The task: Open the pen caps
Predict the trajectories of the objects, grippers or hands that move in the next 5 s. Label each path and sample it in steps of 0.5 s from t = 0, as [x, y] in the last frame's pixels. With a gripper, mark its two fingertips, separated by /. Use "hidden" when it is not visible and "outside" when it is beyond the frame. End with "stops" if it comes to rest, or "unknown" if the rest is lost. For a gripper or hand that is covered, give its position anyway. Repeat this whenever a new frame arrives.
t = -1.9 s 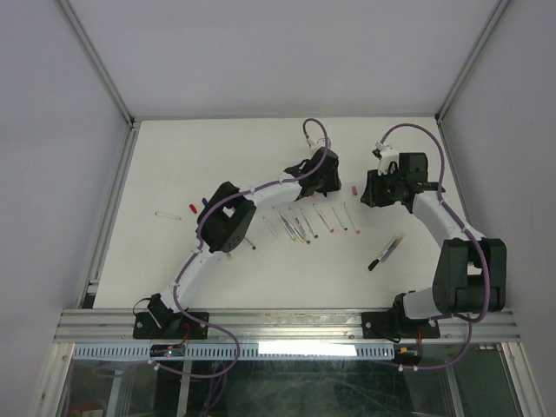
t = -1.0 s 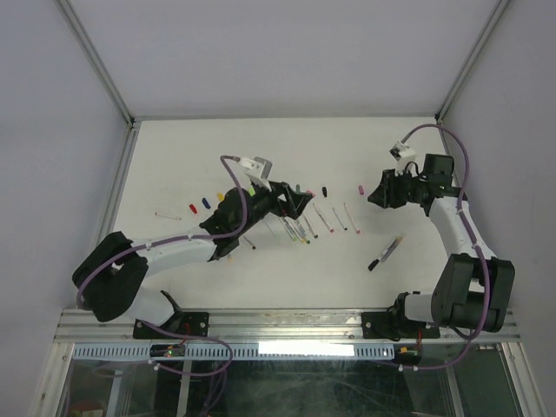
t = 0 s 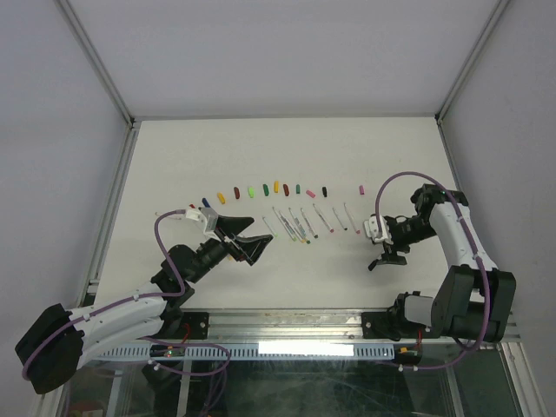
white pen with black tip: [385, 250] [385, 250] hidden hidden hidden hidden [389, 218] [387, 216] [383, 212] [374, 208] [367, 208]
black pen cap: [373, 265] [373, 265] [370, 261] [369, 250] [372, 234] [374, 228] [373, 225] [371, 221] [366, 214] [356, 206] [349, 204]
robot's left gripper: [253, 219]/[271, 235] [253, 219]/[271, 235] [252, 220]/[271, 236] [252, 220]/[270, 236] [250, 220]/[269, 235] [250, 221]/[269, 236] [250, 221]/[269, 236] [252, 224]/[271, 238] [268, 226]/[284, 237] [292, 210]/[307, 217] [316, 199]/[330, 200]
robot's right gripper: [376, 263]/[370, 239] [376, 266]/[370, 255] [375, 265]/[371, 259] [373, 248]/[371, 246] [377, 233]/[376, 231] [385, 223]/[381, 217] [393, 221]/[391, 216] [393, 218]/[393, 218] [388, 213]/[388, 213] [376, 209]/[376, 209] [368, 211]/[368, 211]

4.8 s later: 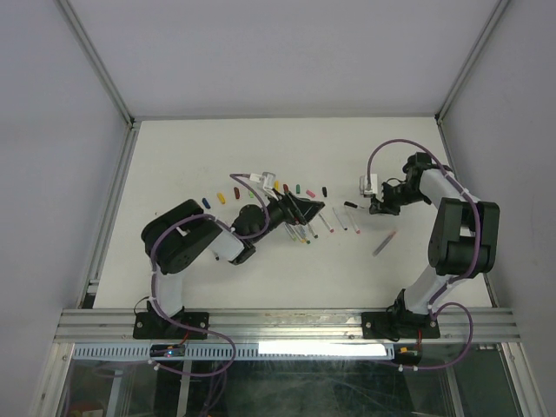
white pen with black tip: [368, 208] [365, 208] [363, 208] [362, 209] [361, 210] [359, 211] [346, 224] [335, 231] [331, 234] [343, 226] [373, 204]
black pen cap: [350, 204] [347, 202] [345, 202] [344, 202] hidden hidden hidden hidden hidden [259, 160] [271, 182]
robot's left gripper: [310, 200]/[324, 203] [328, 198]/[341, 198] [335, 198]/[348, 196] [342, 195]/[350, 193] [346, 198]/[348, 197] [343, 197]/[345, 197] [332, 204]/[333, 205] [328, 216]/[329, 217] [310, 202]/[311, 203] [254, 149]/[255, 149] [274, 179]/[275, 179]
robot's right gripper: [370, 211]/[370, 210] [365, 210]/[365, 210] [362, 210]/[362, 210] [361, 211]/[361, 211] [359, 212]/[359, 211] [361, 212]/[362, 200] [344, 218]/[349, 198] [324, 243]/[325, 234] [318, 234]/[318, 233] [338, 225]/[339, 224] [370, 201]/[371, 201]

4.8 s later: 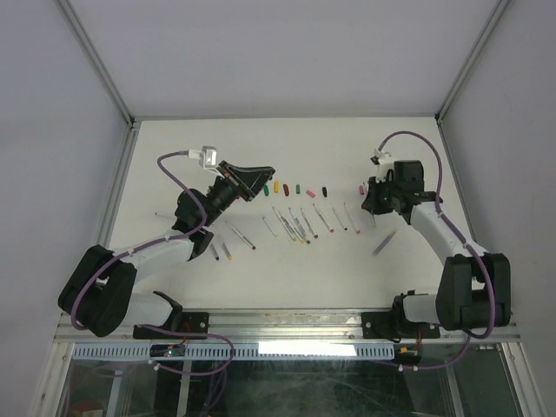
white pen with black tip: [370, 207] [378, 197] [369, 193] [372, 192] [362, 192] [368, 198] [378, 206] [376, 209] stops
black pen cap: [271, 175] [271, 195] [268, 200] [267, 202] [266, 202] [281, 204] [314, 197] [340, 184] [357, 177] stops
robot's left gripper: [272, 168]/[273, 168] [273, 189]/[274, 189] [271, 193]/[272, 193] [268, 193]/[269, 194] [268, 195]/[269, 195] [270, 197]/[271, 197] [319, 190]/[320, 191] [347, 179]/[349, 179] [364, 168]/[366, 168] [365, 173]/[368, 173] [364, 176]/[368, 176]
robot's right gripper: [365, 206]/[366, 205] [374, 197]/[375, 197] [366, 197]/[367, 197] [370, 196]/[371, 196] [357, 195]/[358, 195] [361, 199]/[362, 198] [375, 209]/[376, 209] [373, 210]/[378, 209] stops

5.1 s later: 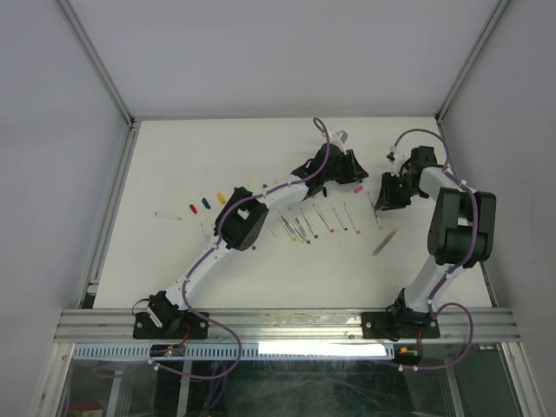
grey pen: [384, 243] [384, 243] [384, 243] [384, 243] [384, 243] [384, 243] [384, 243] [389, 243] [401, 242] [406, 241] [406, 241]
robot's left gripper: [363, 176]/[368, 176] [360, 176]/[369, 175] [357, 172]/[371, 170] [345, 162]/[366, 164] [292, 168]/[315, 181] [249, 210]/[268, 220] [246, 212]/[265, 220] [246, 212]/[265, 220] [246, 212]/[265, 220] [249, 214]/[267, 222] [264, 222]/[278, 228]
robot's right gripper: [377, 208]/[382, 208] [377, 206]/[382, 207] [378, 203]/[383, 204] [379, 190]/[384, 189] [370, 222]/[376, 205] [382, 234]/[396, 229] [381, 240]/[396, 237] [386, 238]/[395, 236] [400, 235]/[404, 234] [403, 237]/[411, 235] [407, 239]/[407, 238]

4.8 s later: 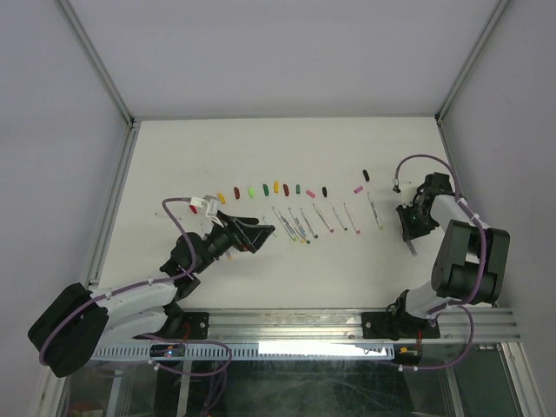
grey pen: [408, 242] [402, 239] [389, 214] [366, 208] [359, 210] [357, 211] [356, 211] [352, 205] [346, 192] [357, 202] [381, 210]
translucent peach pen cap: hidden [396, 224] [383, 198] [359, 189] [351, 191] [350, 192] [349, 193] [345, 187] [337, 176] hidden [319, 156]
robot's left gripper: [257, 219]/[273, 226] [295, 217]/[305, 220] [335, 207]/[345, 208] [350, 199]/[360, 204] [354, 196]/[361, 200] [353, 192]/[356, 194] [355, 193]/[356, 193] [350, 186]/[351, 186] [334, 167]/[335, 168] [254, 106]/[255, 105] [293, 126]/[294, 126]
robot's right gripper: [405, 239]/[408, 238] [401, 236]/[402, 236] [388, 212]/[389, 212] [364, 204]/[365, 204] [356, 208]/[356, 208] [355, 211]/[355, 211] [352, 215]/[356, 209] [350, 214]/[350, 214] [344, 195]/[345, 195] [345, 221]/[345, 220] [387, 212]/[388, 211]

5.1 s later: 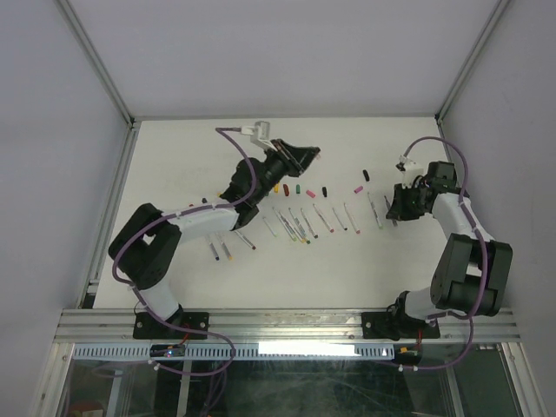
translucent peach pen cap: [319, 156] [342, 186] [343, 191] [337, 196] [341, 197] [346, 199] [349, 199] [349, 200] [364, 199] [377, 191] [381, 181]
robot's left gripper: [316, 148]/[317, 148] [343, 180]/[345, 180] [346, 184]/[347, 184] [334, 193]/[335, 193] [341, 190]/[342, 191] [349, 193]/[350, 193] [351, 193]/[352, 194] [349, 193]/[353, 194] [322, 191]/[334, 192] [276, 196]/[297, 206] [252, 214]/[274, 224]
robot's right gripper: [389, 216]/[390, 216] [386, 218]/[389, 218] [384, 216]/[392, 216] [378, 197]/[388, 194] [347, 211]/[354, 200] [344, 208]/[350, 200] [346, 205]/[347, 203] [347, 206]/[347, 205] [356, 204]/[357, 204] [388, 196]/[388, 195] [383, 189]/[383, 189]

